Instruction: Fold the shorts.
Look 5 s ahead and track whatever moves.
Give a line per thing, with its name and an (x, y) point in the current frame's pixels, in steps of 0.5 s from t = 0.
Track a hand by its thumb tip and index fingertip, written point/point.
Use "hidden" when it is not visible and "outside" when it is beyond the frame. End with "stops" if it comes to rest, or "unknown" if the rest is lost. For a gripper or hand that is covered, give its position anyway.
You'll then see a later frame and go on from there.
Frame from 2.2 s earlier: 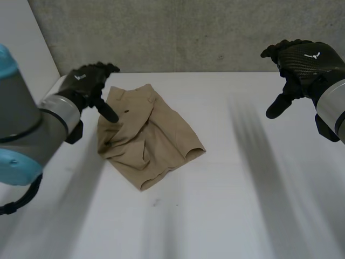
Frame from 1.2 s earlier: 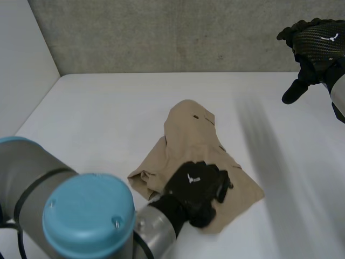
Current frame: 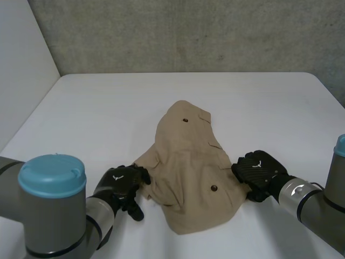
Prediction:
khaki shorts: (193, 170) (192, 160) (183, 150) (176, 151) (192, 178) (193, 162) (193, 149) (192, 147) (191, 145) stops
left robot hand: (140, 218)/(148, 182) (142, 184)/(147, 163) (118, 118)/(119, 102) (93, 67)/(91, 52) (124, 144)/(130, 134) (157, 154)/(167, 127) (186, 160)/(197, 120) (147, 118)/(151, 79) (125, 132)/(131, 92) (127, 186)/(137, 151) (124, 201)/(135, 168)
right robot hand: (250, 197)/(234, 171) (246, 178)/(237, 161) (278, 120)/(273, 102) (310, 65)/(308, 43) (263, 120)/(256, 100) (262, 151)/(252, 117) (262, 177)/(249, 131) (261, 179)/(248, 132) (262, 182)/(246, 138) (263, 188)/(247, 153) (262, 186)/(248, 156)

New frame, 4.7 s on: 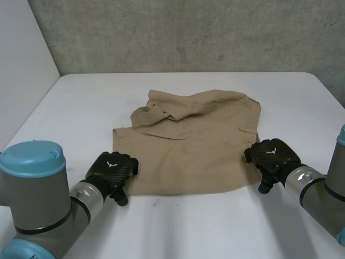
khaki shorts: (191, 145) (191, 140) (192, 134) (193, 124) (204, 162) (205, 165) (204, 158) (203, 151) (206, 150) (210, 148) (210, 148)
left robot hand: (124, 203)/(135, 172) (124, 200)/(134, 166) (122, 176)/(128, 158) (93, 106)/(96, 81) (114, 168)/(119, 148) (125, 165)/(132, 145) (134, 146)/(141, 125) (143, 127)/(150, 104) (144, 126)/(151, 104) (146, 125)/(152, 104) (139, 149)/(148, 117)
right robot hand: (263, 191)/(248, 160) (262, 182)/(248, 153) (269, 157)/(261, 141) (310, 87)/(305, 67) (286, 167)/(276, 149) (275, 169)/(266, 150) (267, 152)/(261, 131) (260, 134)/(256, 111) (269, 134)/(268, 118) (278, 134)/(280, 124) (277, 158)/(275, 140)

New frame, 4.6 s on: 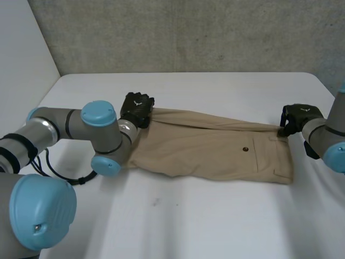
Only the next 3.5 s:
khaki shorts: (210, 148) (210, 148) (209, 148) (223, 151) (231, 150) (213, 160) (207, 163) (207, 163)
left robot hand: (146, 125)/(153, 104) (138, 155)/(147, 120) (129, 185)/(141, 136) (127, 186)/(138, 136) (126, 185)/(136, 134) (125, 179)/(135, 128) (172, 176)/(178, 131) (168, 150)/(172, 99)
right robot hand: (280, 134)/(282, 125) (277, 164)/(273, 144) (273, 194)/(265, 163) (299, 179)/(293, 159) (271, 153)/(257, 134) (208, 168)/(179, 128) (222, 174)/(208, 134) (243, 139)/(236, 92)

